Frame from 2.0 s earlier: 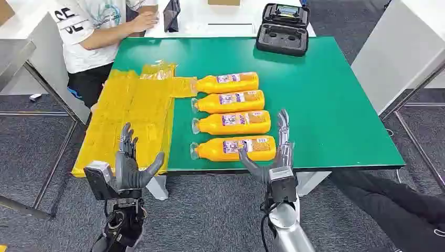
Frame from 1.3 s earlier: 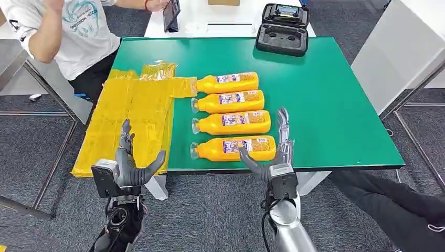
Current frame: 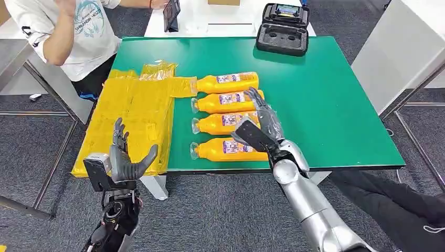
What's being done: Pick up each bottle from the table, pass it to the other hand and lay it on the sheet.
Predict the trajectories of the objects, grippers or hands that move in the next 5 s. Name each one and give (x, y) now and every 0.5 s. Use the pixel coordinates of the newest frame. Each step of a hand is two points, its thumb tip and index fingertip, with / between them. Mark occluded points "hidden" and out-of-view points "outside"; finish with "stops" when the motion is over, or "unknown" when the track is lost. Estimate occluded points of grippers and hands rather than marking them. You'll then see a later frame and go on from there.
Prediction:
left robot hand: (155, 146)/(120, 119) (153, 146)/(117, 119) (153, 147)/(118, 120) (152, 148)/(117, 123) (146, 151)/(110, 128) (146, 154)/(111, 131) (145, 156)/(109, 133) stops
right robot hand: (233, 134)/(248, 90) (228, 137)/(237, 94) (227, 152)/(228, 109) (238, 165)/(232, 123) (241, 169)/(234, 128) (245, 171)/(238, 130) (246, 171)/(241, 131) (251, 169)/(246, 131) (253, 168)/(249, 132) (255, 166)/(251, 134) (256, 165)/(252, 136)
human hand on the left: outside (54, 1)/(65, 0) (62, 3)/(78, 13) (53, 2)/(67, 4) (42, 1)/(54, 0) outside outside (95, 1)/(104, 6) (96, 24)/(105, 30) (97, 52)/(105, 60) (97, 74)/(105, 84)
human hand on the right: (165, 0)/(170, 3) (165, 1)/(170, 3) (165, 1)/(170, 3) (165, 1)/(170, 3) (165, 1)/(170, 3) (165, 1)/(170, 3) (165, 1)/(170, 3) (165, 1)/(170, 3) (135, 9)/(139, 14) (98, 20)/(100, 28) (68, 26)/(67, 36)

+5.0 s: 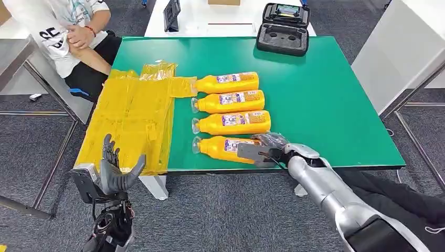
orange juice bottle: (236, 150) (210, 145) (193, 136) (194, 144) (195, 151) (189, 156) (183, 161) (181, 164) (178, 167) (176, 170) (173, 173)
orange juice bottle: (233, 123) (233, 123) (233, 123) (233, 123) (233, 123) (233, 123) (233, 123) (236, 130) (239, 136) (242, 143) (244, 149)
left robot hand: (143, 157)/(108, 135) (144, 157)/(110, 135) (145, 155)/(113, 131) (156, 162)/(129, 130) (168, 169)/(145, 129) (178, 176)/(156, 139) (188, 183)/(168, 148) (190, 184)/(173, 146) (192, 186)/(179, 144) (193, 186)/(183, 142) (189, 186)/(179, 142)
right robot hand: (256, 165)/(252, 136) (232, 164)/(230, 132) (214, 160)/(215, 125) (212, 171)/(214, 136) (210, 182)/(213, 147) (206, 185)/(210, 151) (202, 189)/(206, 155) (200, 193)/(205, 159) (197, 197)/(204, 163) (193, 200)/(202, 166) (189, 203)/(196, 169)
human hand on the left: (97, 74)/(105, 84) outside outside outside outside outside outside outside outside (203, 135)/(205, 151) (191, 131)/(190, 155)
human hand on the right: (68, 26)/(67, 36) (63, 23)/(64, 34) (64, 24)/(66, 35) (65, 27)/(68, 38) (65, 31)/(70, 42) (67, 31)/(71, 41) (70, 31)/(72, 40) (95, 36)/(103, 41) (121, 41)/(134, 41) (141, 45)/(159, 41) (141, 45)/(159, 41)

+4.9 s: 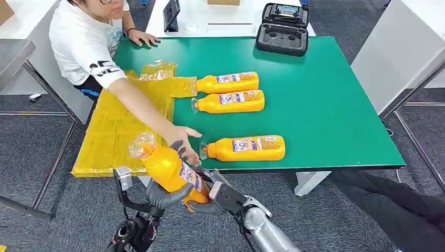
orange juice bottle: (172, 173) (173, 173) (174, 174) (175, 176) (176, 175) (172, 166) (131, 128) (114, 114) (123, 99) (121, 111) (118, 121)
white handheld controller: hidden hidden hidden hidden hidden hidden hidden (443, 184) (439, 183) (429, 194) (420, 201)
left robot hand: (190, 186)/(179, 142) (188, 185)/(178, 143) (186, 184)/(178, 143) (188, 186)/(179, 151) (189, 185)/(178, 155) (187, 175)/(174, 148) (149, 132)/(122, 119) (133, 118)/(101, 107) (139, 113)/(108, 91) (130, 127)/(128, 99) (126, 137)/(130, 108)
right robot hand: (188, 203)/(196, 169) (189, 204)/(197, 171) (191, 204)/(198, 172) (189, 209)/(199, 173) (189, 211)/(198, 172) (193, 202)/(195, 160) (213, 182)/(195, 147) (217, 181)/(199, 146) (221, 178)/(201, 141) stops
human hand on the left: (201, 135)/(200, 161) (153, 113)/(151, 133) (105, 92)/(102, 104) (105, 92)/(101, 104) (105, 91)/(101, 104) (105, 90)/(101, 104) (105, 94)/(102, 108) outside outside outside outside
human hand on the right: (141, 45)/(159, 41) (140, 46)/(159, 41) (140, 46)/(159, 41) (140, 46)/(159, 41) (140, 46)/(158, 41) (138, 44)/(157, 40) (122, 40)/(131, 39) outside outside outside outside
second person's hand: outside outside outside outside outside outside outside (444, 166)/(437, 170) (438, 164)/(429, 168) (422, 176)/(413, 181) (412, 182)/(404, 188)

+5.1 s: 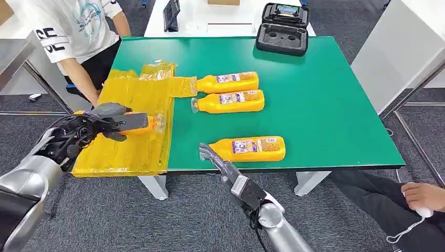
orange juice bottle: (118, 123) (120, 144) (122, 150) (124, 150) (125, 150) (127, 150) stops
white handheld controller: (419, 203) (415, 203) (414, 203) (415, 203) (418, 203) (422, 203) (424, 202) (422, 185) (430, 178) hidden hidden
left robot hand: (125, 139)/(130, 110) (127, 159)/(133, 132) (127, 164)/(134, 136) (131, 164)/(140, 134) (137, 164)/(149, 132) (146, 163)/(150, 133) (147, 157)/(149, 134) (145, 150)/(145, 131) (149, 136)/(142, 112) (153, 113)/(133, 72) (148, 110)/(121, 68)
right robot hand: (223, 180)/(201, 145) (222, 176)/(200, 142) (220, 173)/(198, 141) (218, 169)/(197, 138) (217, 166)/(197, 136) (218, 173)/(199, 143) (218, 175)/(200, 146) (219, 177)/(201, 148) (221, 181)/(204, 152) (222, 182)/(207, 153) (224, 179)/(211, 149)
second person's hand: (410, 183)/(402, 189) (407, 183)/(399, 188) (405, 184)/(396, 189) (406, 184)/(397, 189) (408, 184)/(399, 188) (413, 183)/(404, 187) (415, 182)/(405, 186) (422, 168)/(409, 170) (431, 159)/(426, 170) outside outside

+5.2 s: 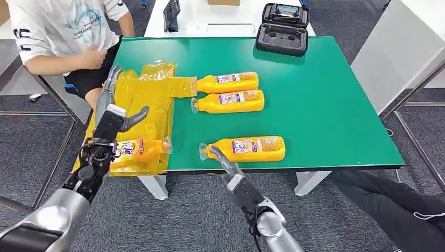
orange juice bottle: (127, 153) (126, 151) (132, 97) (137, 65) stops
left robot hand: (147, 109)/(117, 67) (146, 137)/(105, 106) (143, 140)/(100, 109) (141, 143)/(98, 111) (142, 144)/(101, 112) (143, 146)/(104, 114) (145, 146)/(106, 116) (144, 146)/(106, 116) (144, 146)/(106, 118) (143, 147)/(105, 120) (143, 149)/(105, 122)
right robot hand: (225, 178)/(212, 148) (233, 130)/(247, 86) (241, 141)/(246, 99) (246, 150)/(243, 110) (247, 155)/(240, 116) (248, 158)/(241, 120) (251, 164)/(244, 128) (252, 164)/(243, 129) (251, 162)/(244, 133) stops
human hand on the left: (97, 47)/(106, 53) (96, 136)/(91, 150) (106, 97)/(109, 94) (107, 69)/(114, 55) (99, 77)/(100, 76) (99, 103)/(93, 118) stops

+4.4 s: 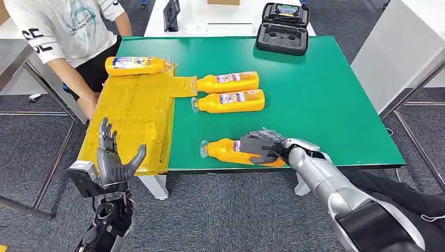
orange juice bottle: (245, 152) (246, 151) (247, 149) (247, 148) (247, 148) (246, 146) (238, 130) (218, 98) (203, 127) (183, 148) (179, 152)
left robot hand: (143, 146)/(105, 119) (143, 148)/(105, 121) (143, 150)/(105, 123) (143, 150)/(106, 124) (143, 151)/(106, 125) (143, 153)/(107, 127) (143, 153)/(106, 127) (140, 153)/(108, 123) (158, 158)/(138, 118) (172, 159)/(156, 115) (178, 161)/(164, 118)
right robot hand: (251, 160)/(244, 137) (253, 161)/(246, 134) (255, 163)/(248, 132) (259, 165)/(251, 130) (258, 164)/(251, 132) (255, 160)/(251, 133) (248, 148)/(246, 118) (227, 127)/(234, 91) (212, 156)/(220, 121) (194, 176)/(200, 141) (192, 181)/(196, 145)

